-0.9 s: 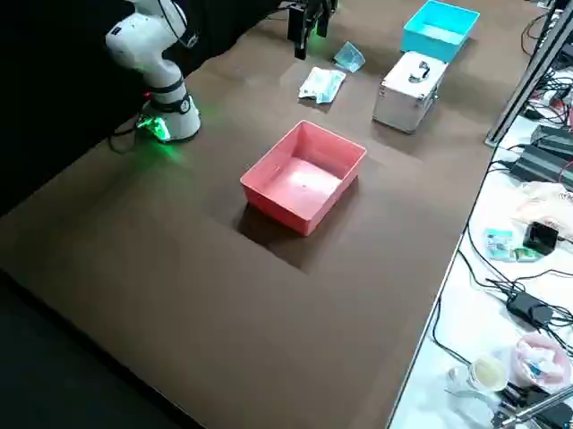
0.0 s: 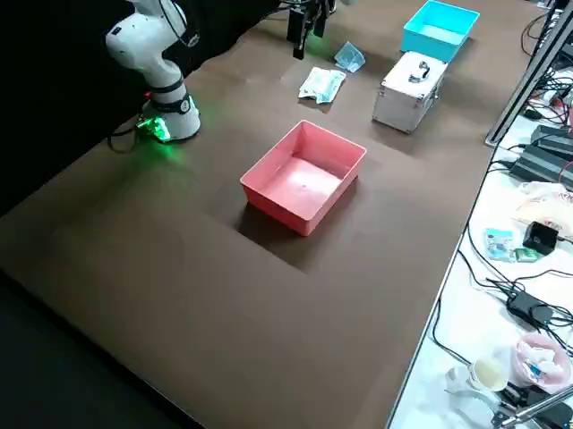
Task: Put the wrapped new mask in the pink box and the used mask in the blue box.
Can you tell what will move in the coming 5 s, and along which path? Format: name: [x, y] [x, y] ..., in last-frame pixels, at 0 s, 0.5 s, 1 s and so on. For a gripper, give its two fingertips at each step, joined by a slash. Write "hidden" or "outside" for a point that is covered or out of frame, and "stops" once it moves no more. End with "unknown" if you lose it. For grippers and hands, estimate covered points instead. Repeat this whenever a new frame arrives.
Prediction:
wrapped mask in white packet: [322, 85] [322, 85] [322, 85] [322, 85] [321, 85] [320, 86] [320, 85] [322, 82] [322, 85] [308, 128] [306, 145]
light blue used mask: [349, 57] hidden hidden hidden hidden hidden [395, 30] [424, 24] [448, 21] [441, 35] [441, 35]
left gripper: [299, 59]/[319, 37] [308, 70]/[326, 48] [316, 82]/[333, 60] [324, 92]/[340, 71] [319, 94]/[332, 77] [315, 95]/[324, 84] [313, 95]/[319, 88] [316, 91]/[322, 85] [317, 94]/[321, 88] [295, 139]/[300, 133] [295, 154]/[305, 143]
right gripper: outside outside outside [345, 57]/[355, 46] [357, 46]/[365, 37] [370, 34]/[376, 29] [387, 25]/[391, 21] [416, 21]/[420, 18] [442, 19]/[446, 14] [443, 25]/[453, 10] outside

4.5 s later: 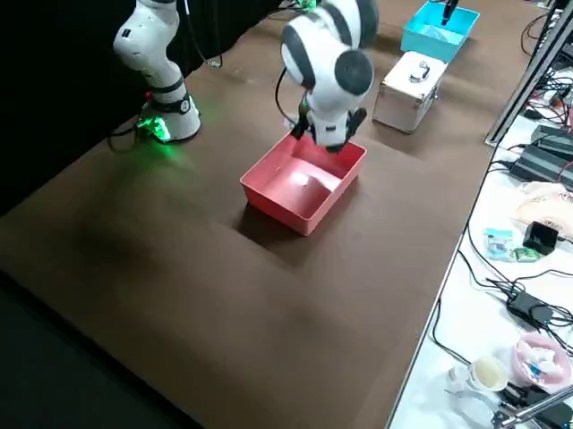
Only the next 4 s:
wrapped mask in white packet: [308, 127] [306, 144] [305, 160] [304, 173] stops
left gripper: [295, 138]/[300, 132] [295, 153]/[305, 142] [295, 169]/[310, 152] [297, 175]/[317, 153] [309, 142]/[330, 116] [313, 108]/[333, 83] [311, 91]/[331, 66] [307, 78]/[326, 54] [303, 65]/[322, 41]

